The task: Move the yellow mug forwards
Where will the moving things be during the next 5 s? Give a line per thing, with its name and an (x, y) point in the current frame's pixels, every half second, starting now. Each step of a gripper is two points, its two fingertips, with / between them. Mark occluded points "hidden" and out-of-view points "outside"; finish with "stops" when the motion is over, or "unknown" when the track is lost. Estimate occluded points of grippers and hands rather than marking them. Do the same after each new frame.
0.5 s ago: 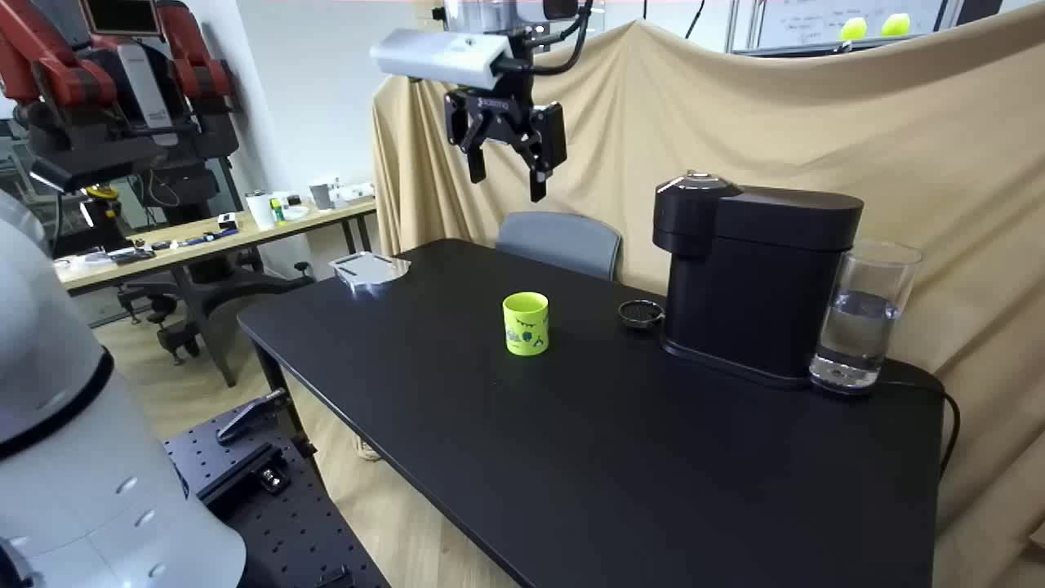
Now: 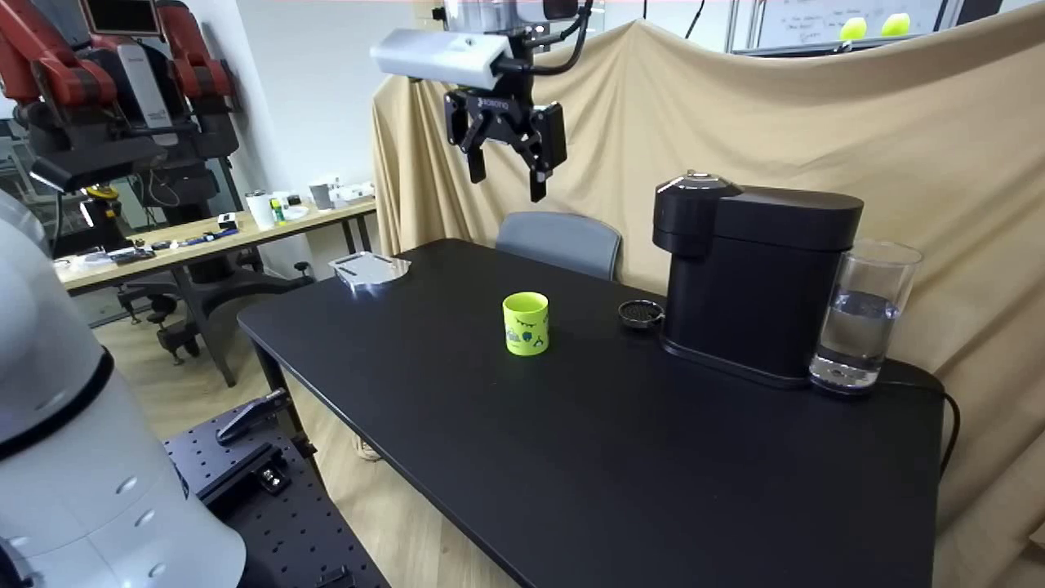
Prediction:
yellow-green patterned mug: (526, 323) (526, 323) (526, 323) (526, 323) (526, 323) (526, 323) (526, 323) (521, 321) (514, 317) (508, 313) (499, 328)
black two-finger gripper: (477, 180)/(537, 199) (488, 213)/(546, 229) (500, 247)/(555, 258) (511, 266)/(565, 275) (522, 285)/(573, 291) (528, 301)/(574, 307) (529, 307)/(563, 313) (527, 306)/(551, 311) (525, 303)/(541, 307) (523, 300)/(531, 303) (515, 315)/(521, 319)

